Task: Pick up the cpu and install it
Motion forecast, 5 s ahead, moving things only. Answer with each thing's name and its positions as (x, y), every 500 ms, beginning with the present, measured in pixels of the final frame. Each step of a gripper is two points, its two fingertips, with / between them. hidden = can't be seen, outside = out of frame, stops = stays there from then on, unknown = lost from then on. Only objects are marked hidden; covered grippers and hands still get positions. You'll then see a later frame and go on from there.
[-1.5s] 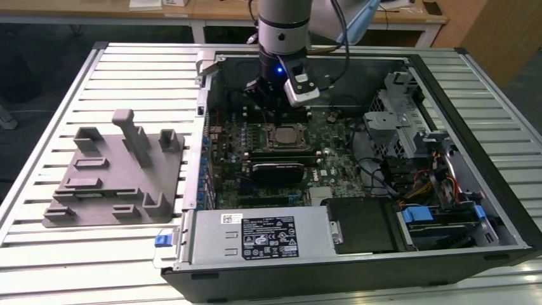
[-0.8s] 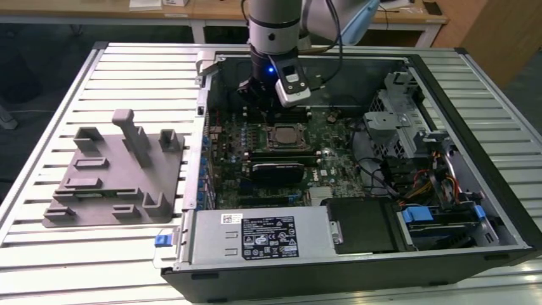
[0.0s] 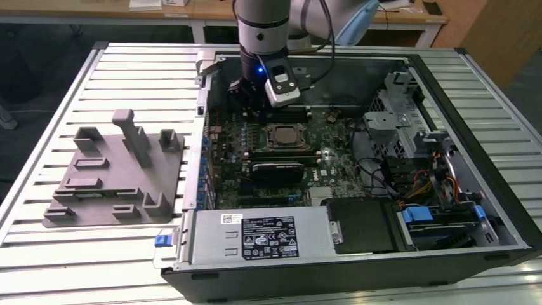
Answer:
gripper: (264, 126)/(264, 126) (260, 127)/(259, 126) (259, 127)/(259, 126) (259, 126)/(259, 126) (258, 124)/(258, 124) (258, 121)/(258, 121) (256, 119)/(256, 119) (255, 116)/(255, 116) (255, 114)/(254, 114) (256, 114)/(256, 114) (261, 114)/(261, 114)

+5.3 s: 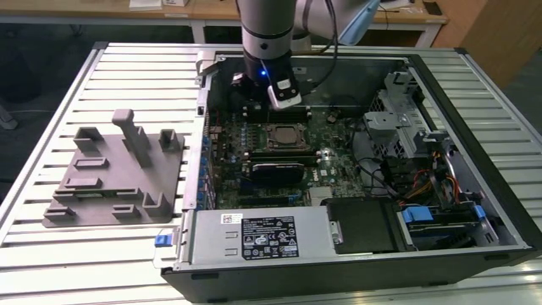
metal CPU socket lever: (268, 110) (276, 115) (282, 118) stops
gripper: (266, 114)/(265, 114) (273, 114)/(273, 114) (280, 114)/(280, 114) (284, 114)/(283, 114) (284, 114)/(284, 114) (284, 114)/(284, 114) (284, 114)/(284, 114) (285, 115)/(284, 115) stops

